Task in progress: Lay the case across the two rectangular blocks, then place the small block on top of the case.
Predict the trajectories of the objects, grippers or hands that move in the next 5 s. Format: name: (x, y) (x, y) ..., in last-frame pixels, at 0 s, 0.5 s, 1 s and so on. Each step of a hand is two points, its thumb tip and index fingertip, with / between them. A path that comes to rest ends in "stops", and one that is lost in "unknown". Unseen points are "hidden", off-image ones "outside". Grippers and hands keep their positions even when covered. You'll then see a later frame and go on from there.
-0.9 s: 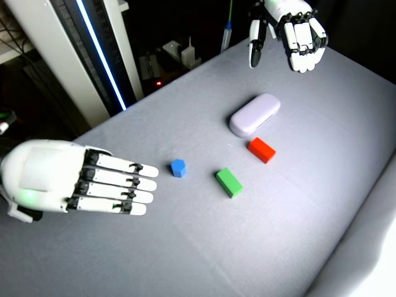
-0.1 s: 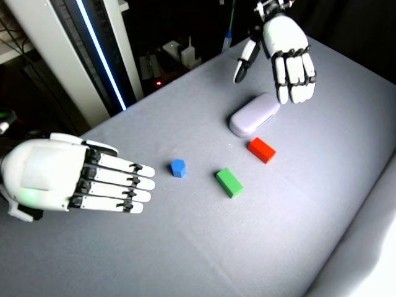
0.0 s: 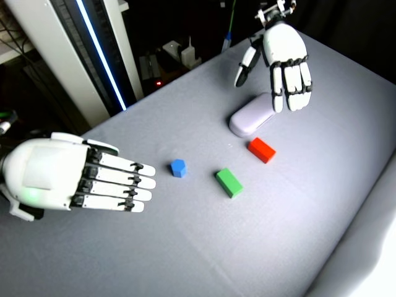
lavender glasses case: (254, 115) (254, 115) (252, 113) (254, 101) (250, 134) (244, 148) (245, 154) (246, 156) (245, 157) (244, 161) (244, 162)
left robot hand: (118, 152)/(155, 171) (117, 152)/(153, 172) (117, 153)/(153, 172) (118, 152)/(156, 171) (118, 152)/(155, 172) (118, 154)/(155, 173) (119, 154)/(155, 173) (119, 154)/(156, 173) (119, 155)/(156, 173) (119, 155)/(156, 173) (126, 155)/(163, 168)
right robot hand: (236, 86)/(278, 112) (241, 99)/(268, 131) (250, 101)/(269, 126) (254, 92)/(277, 114) (252, 121)/(278, 150) (245, 134)/(270, 163) (246, 139)/(270, 168) (246, 141)/(269, 170) (245, 142)/(269, 172) (242, 136)/(273, 169) (240, 110)/(279, 131)

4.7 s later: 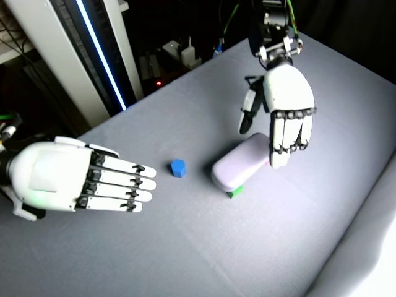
left robot hand: (119, 155)/(156, 173) (131, 155)/(167, 165) (144, 156)/(181, 159) (159, 160)/(194, 160) (167, 163)/(193, 164) (170, 164)/(186, 164) (175, 161)/(190, 161) (192, 156)/(208, 155) (220, 153)/(235, 152) (230, 156)/(245, 155) (232, 156)/(254, 154)
right robot hand: (241, 133)/(275, 168) (239, 95)/(281, 106) (242, 71)/(290, 66) (246, 71)/(295, 64) (243, 73)/(292, 68) (243, 74)/(292, 69) (243, 74)/(292, 71) (244, 74)/(292, 73) (244, 74)/(293, 73) stops

